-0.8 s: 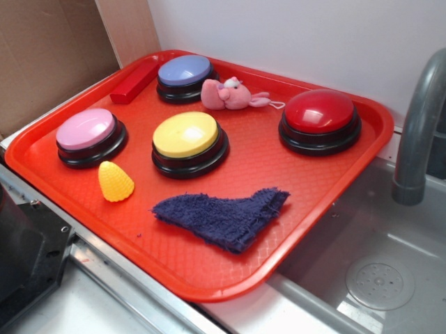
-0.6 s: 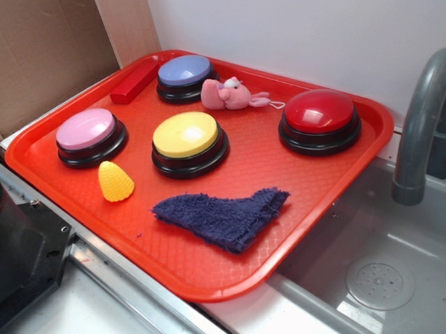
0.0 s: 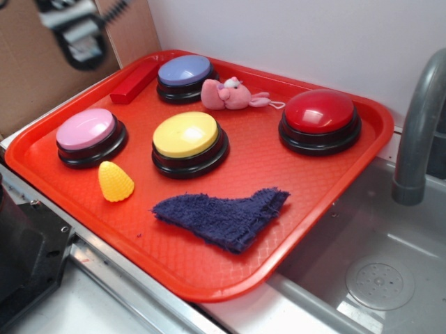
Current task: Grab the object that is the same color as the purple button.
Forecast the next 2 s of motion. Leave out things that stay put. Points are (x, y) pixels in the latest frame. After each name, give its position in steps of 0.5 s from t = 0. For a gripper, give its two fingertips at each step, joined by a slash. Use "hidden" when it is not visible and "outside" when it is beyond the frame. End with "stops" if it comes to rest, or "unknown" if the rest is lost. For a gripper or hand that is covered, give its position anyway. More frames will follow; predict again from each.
dark purple cloth: (223, 218) (223, 218) (223, 218) (224, 215) (213, 200)
robot's right gripper: (85, 32)/(102, 62) (188, 129)/(176, 178) (211, 188)/(194, 235) (214, 213)/(194, 257) (204, 217)/(195, 241)

